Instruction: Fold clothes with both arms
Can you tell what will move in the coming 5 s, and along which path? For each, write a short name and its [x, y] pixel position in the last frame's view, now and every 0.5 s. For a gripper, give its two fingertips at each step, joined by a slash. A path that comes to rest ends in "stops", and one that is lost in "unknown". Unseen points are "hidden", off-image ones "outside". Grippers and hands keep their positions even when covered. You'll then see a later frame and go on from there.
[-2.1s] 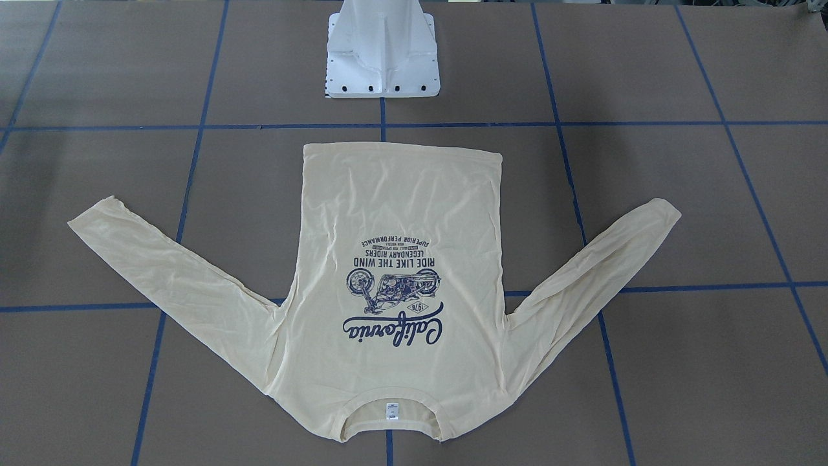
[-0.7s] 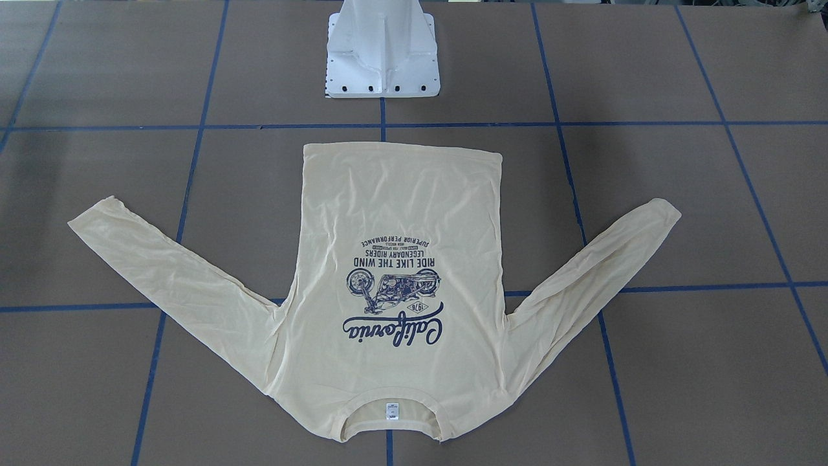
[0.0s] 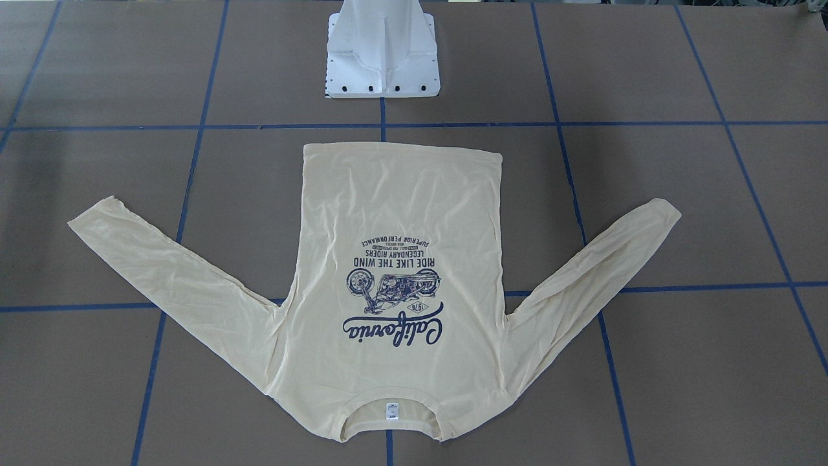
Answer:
robot's right gripper: outside outside [14, 222]/outside [68, 224]/[23, 234] [83, 222]/[44, 230] [87, 224]/[54, 231] [86, 227]/[63, 232] [77, 230]/[75, 230] [93, 226]/[91, 227] [155, 253]/[153, 253] [237, 288]/[235, 289]

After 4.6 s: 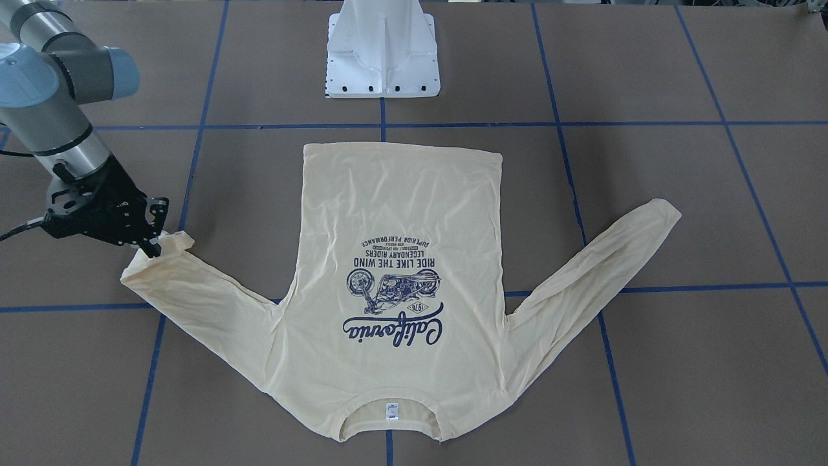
cream long-sleeve printed shirt: [396, 296] [402, 297] [409, 298] [412, 297] stops
robot's left gripper: outside outside outside outside outside outside outside outside outside outside outside/[813, 209]
robot's right gripper: [164, 256]/[162, 257] [246, 294]/[244, 294] [337, 322]/[335, 322] [438, 313]/[436, 314] [491, 296]/[489, 297] [506, 299]/[504, 299] [510, 305]/[508, 306] [530, 302]/[508, 305] [549, 284]/[491, 290] [430, 288]/[366, 293] [194, 266]/[124, 281]

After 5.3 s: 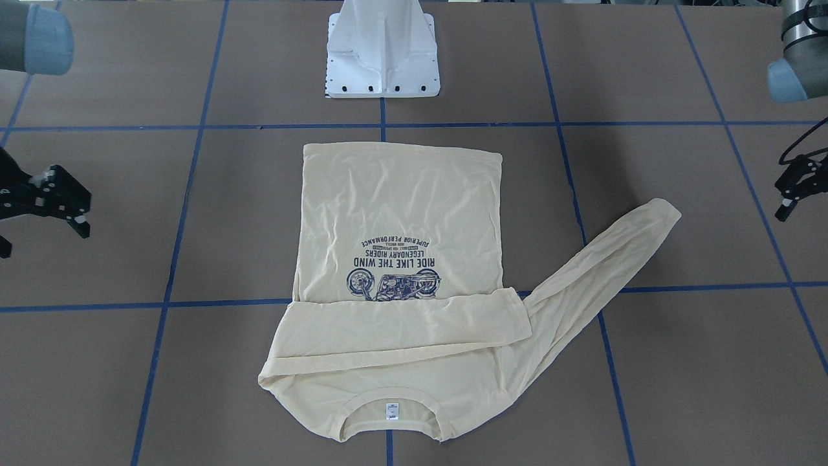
robot's left gripper: outside/[783, 219] [771, 245]/[728, 236] [711, 243]/[680, 236] [701, 232]/[679, 228] [693, 226]/[672, 222] [687, 225]/[669, 221] [683, 222]/[668, 219] [680, 221]/[668, 219] [674, 218]/[674, 218] [679, 235]/[679, 235] [674, 262]/[674, 262]
robot's right gripper: [91, 235]/[19, 254] [38, 217]/outside stops

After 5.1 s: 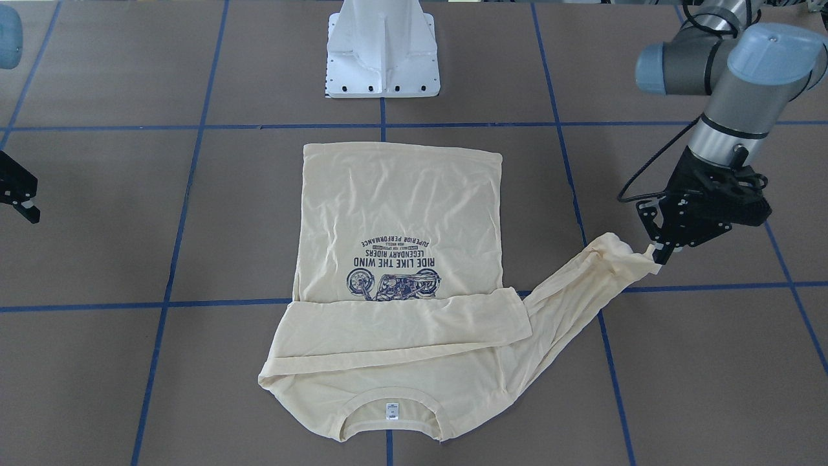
robot's left gripper: [662, 261]/[662, 261] [618, 263]/[617, 263] [570, 293]/[569, 293] [488, 289]/[488, 289] [414, 282]/[413, 281] [373, 313]/[372, 313] [342, 320]/[342, 320] [315, 322]/[315, 322] [298, 323]/[297, 323] [311, 330]/[274, 331] [321, 317]/[262, 316]

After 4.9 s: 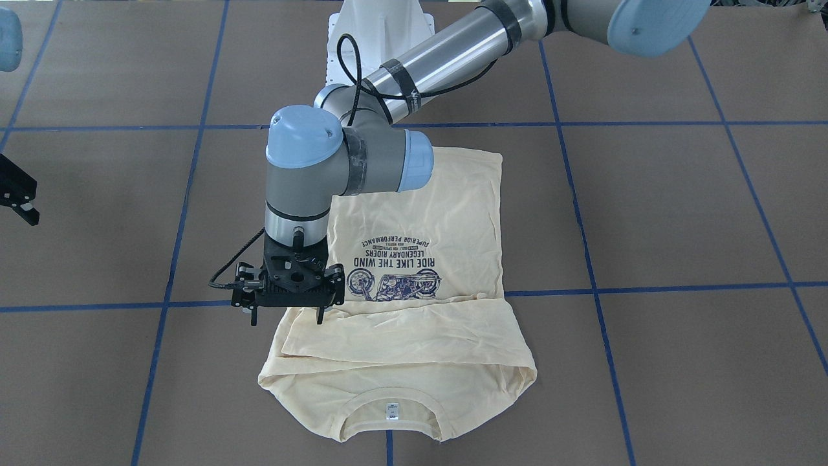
robot's left gripper: [318, 322]/[259, 322] [364, 286]/[308, 278] [461, 222]/[408, 204] [514, 188]/[462, 170] [540, 176]/[488, 159] [565, 175]/[516, 160] [540, 160]/[497, 149] [513, 158]/[476, 151] [503, 165]/[478, 160] [505, 166]/[482, 163] [505, 168]/[485, 165]
robot's right gripper: [35, 221]/outside [39, 218]/outside [72, 197]/[4, 209] [157, 175]/[96, 182] [190, 152]/[133, 158] [228, 141]/[175, 143] [262, 130]/[213, 130] [268, 126]/[221, 127] stops

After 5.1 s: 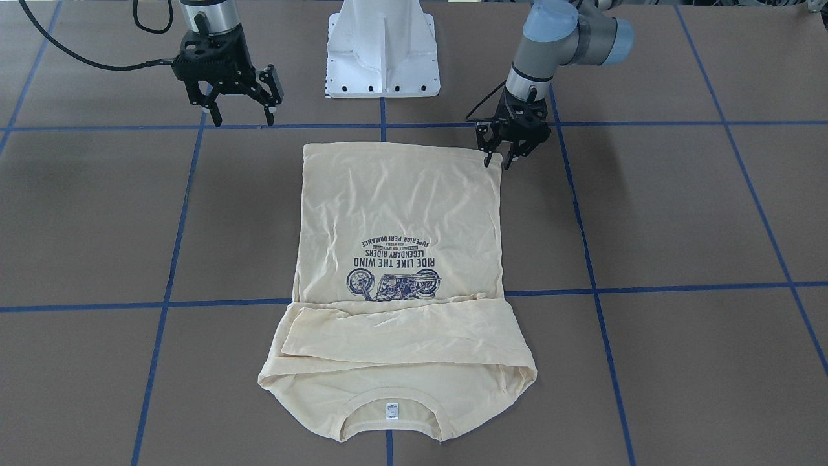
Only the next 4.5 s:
robot's right gripper: [270, 126]/[222, 127] [270, 126]/[222, 127] [270, 127]/[222, 128] [270, 127]/[222, 128] [269, 129]/[222, 129] [291, 142]/[247, 143] [306, 145]/[273, 146] [315, 146]/[289, 147] [310, 150]/[295, 150] [313, 152]/[299, 153]

